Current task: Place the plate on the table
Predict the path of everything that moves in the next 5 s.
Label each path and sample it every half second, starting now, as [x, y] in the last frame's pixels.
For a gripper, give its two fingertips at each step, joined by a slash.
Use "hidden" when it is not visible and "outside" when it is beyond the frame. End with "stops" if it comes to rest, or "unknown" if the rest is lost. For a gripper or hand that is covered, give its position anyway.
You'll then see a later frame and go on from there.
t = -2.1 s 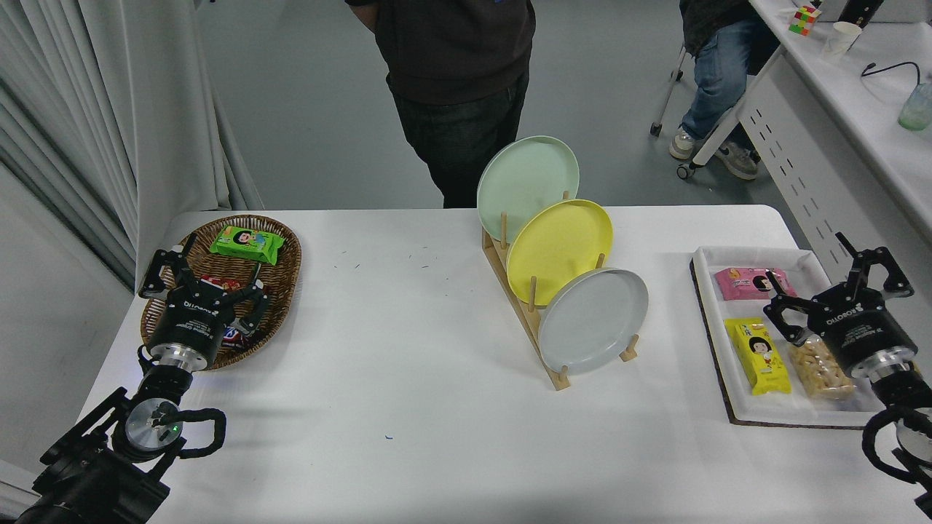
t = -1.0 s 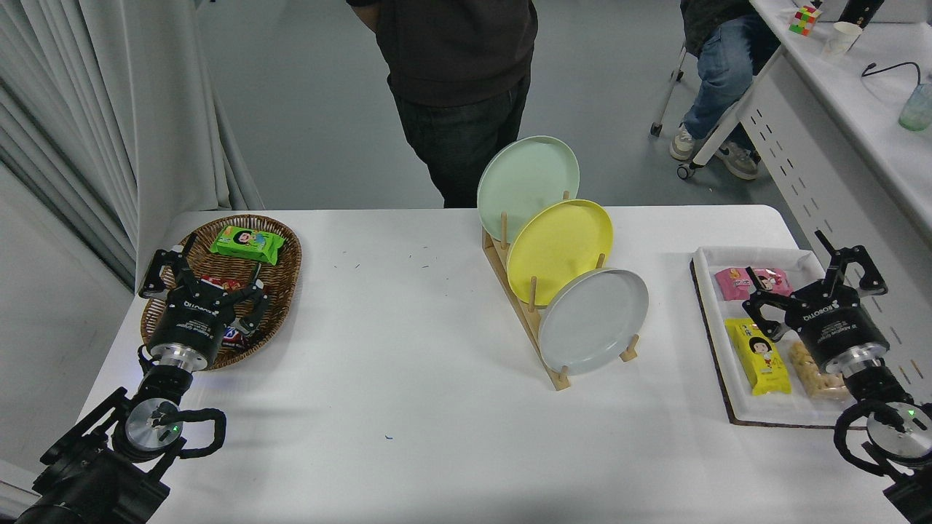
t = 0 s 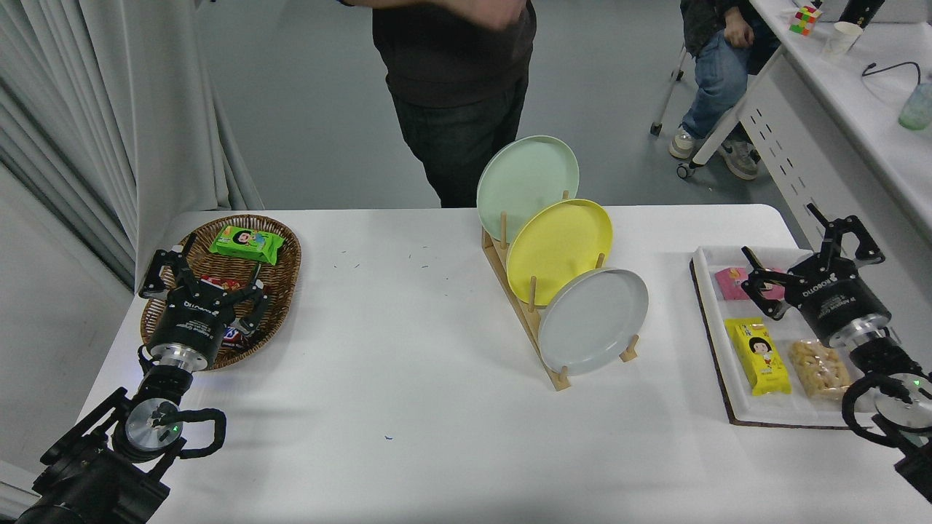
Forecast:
robot's right gripper: [813, 206]/[751, 244] [802, 199]/[748, 247] [786, 209]/[743, 263] [761, 197]/[727, 255] [731, 201]/[706, 262] [698, 214]/[679, 277] [662, 218]/[650, 282] [639, 232]/[634, 296] [611, 220]/[609, 284] [592, 224]/[592, 287] [590, 228]/[590, 290]

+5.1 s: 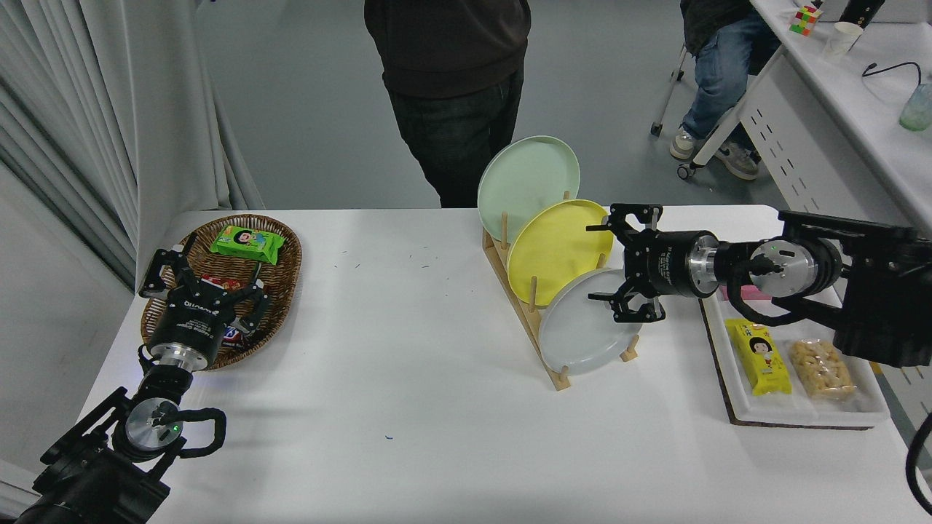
robot's right gripper: [589, 229]/[589, 289] [587, 228]/[590, 290] [587, 222]/[591, 284] [594, 217]/[598, 279] [597, 223]/[605, 284] [590, 227]/[598, 284] [587, 235]/[592, 279] [587, 240]/[589, 277] [590, 253]/[590, 279] [597, 252]/[596, 276] [597, 255]/[597, 273]

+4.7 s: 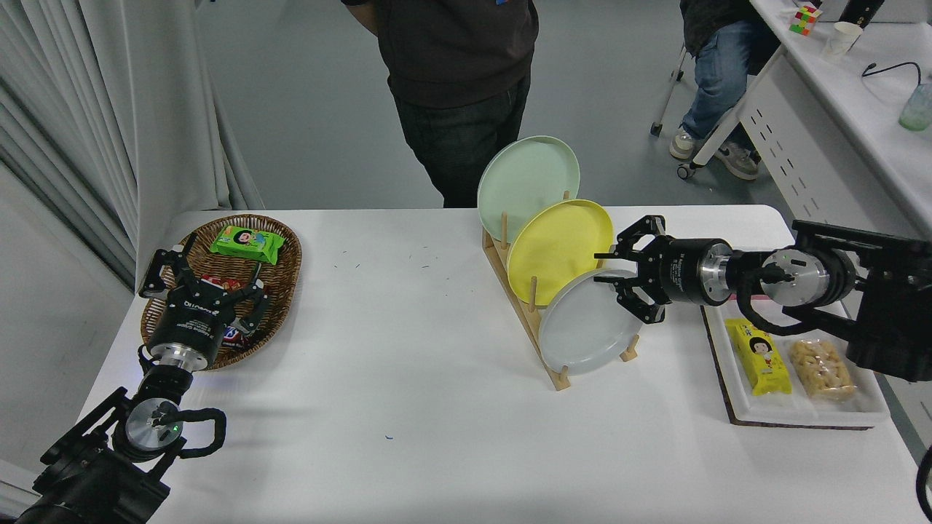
grey plate: [593, 320] [593, 320] [593, 320] [593, 320] [593, 319] [592, 319] [590, 317] [584, 310] [573, 291] [579, 254] [581, 198]
robot's right gripper: [597, 254]/[596, 273] [601, 257]/[601, 272] [603, 258]/[603, 272] [605, 260]/[605, 269] [606, 259]/[605, 265] [606, 261]/[606, 265] [605, 258]/[605, 258] [599, 252]/[599, 252] [585, 226]/[585, 226] [598, 187]/[598, 187] [606, 118]/[606, 118]

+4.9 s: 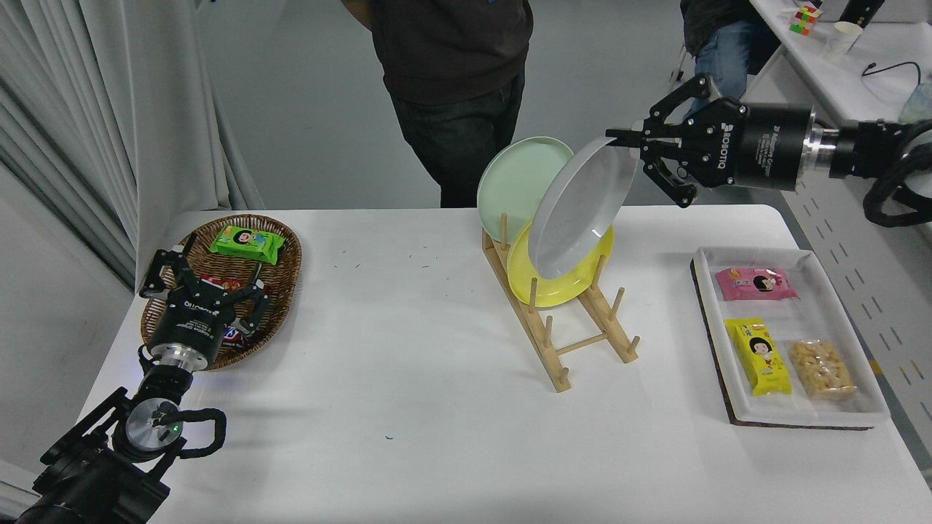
grey plate: [582, 208] [571, 143] [550, 161] [519, 264] [467, 326] [455, 375] [477, 386] [493, 384] [488, 382] [474, 412] [474, 442]
robot's right gripper: [606, 129]/[606, 129] [606, 53]/[606, 53] [575, 67]/[575, 67] [516, 181]/[516, 181] [452, 248]/[452, 248] [436, 294]/[436, 294] [450, 330]/[450, 330] [497, 310]/[497, 310] [487, 304]/[487, 304] [470, 338]/[470, 338] [468, 377]/[468, 377]

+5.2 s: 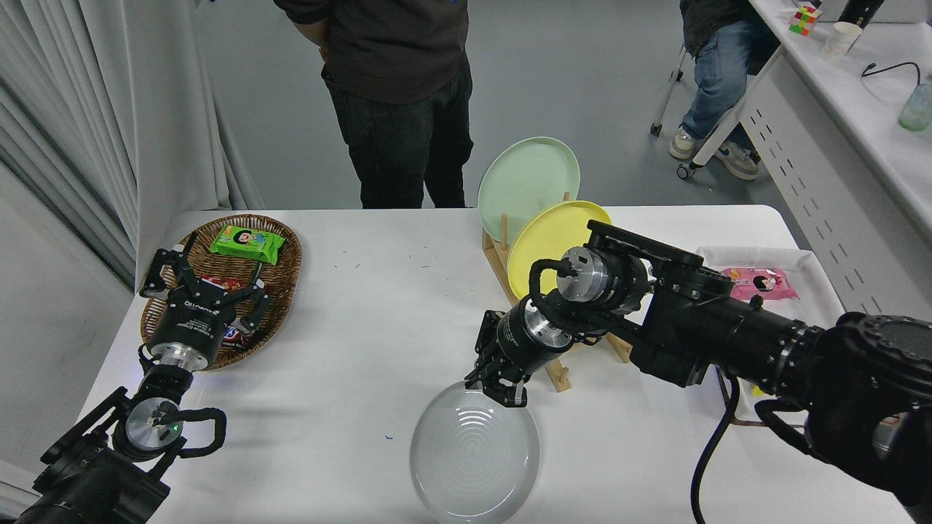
grey plate: [475, 453] [482, 456] [478, 448] [483, 431] [490, 432] [489, 431] [487, 434] [485, 434] [496, 442] stops
robot's right gripper: [468, 381]/[468, 381] [482, 386]/[482, 386] [481, 378]/[481, 378] [486, 360]/[486, 360] [493, 361]/[493, 361] [499, 361]/[499, 361] [496, 365]/[496, 365] [497, 356]/[496, 365] [499, 349]/[497, 367] [473, 332]/[472, 359] [389, 261]/[393, 300]

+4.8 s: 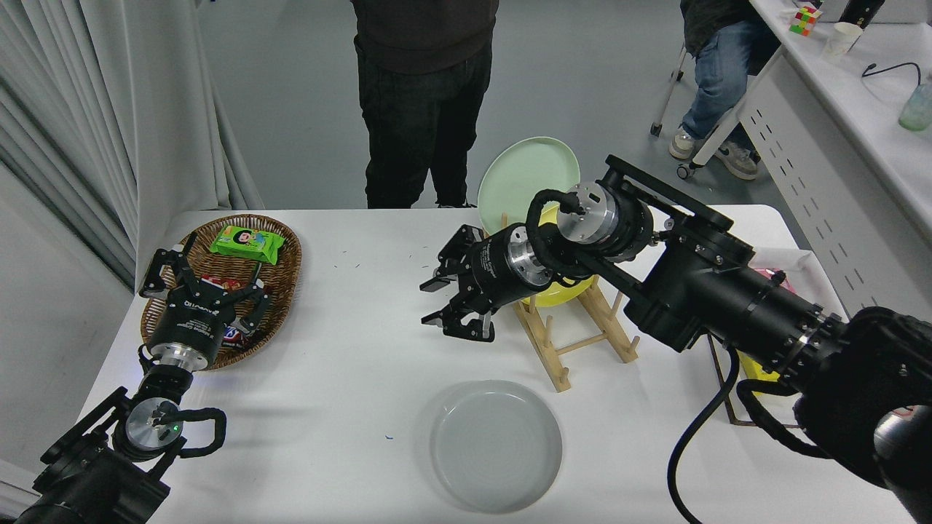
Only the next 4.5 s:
robot's right gripper: [425, 287]/[426, 320] [354, 183]/[363, 232] outside/[436, 41] outside outside/[772, 46] [867, 148]/[804, 198] [854, 209]/[798, 252] [791, 232]/[739, 273] [818, 248]/[756, 282] [841, 244]/[773, 272]

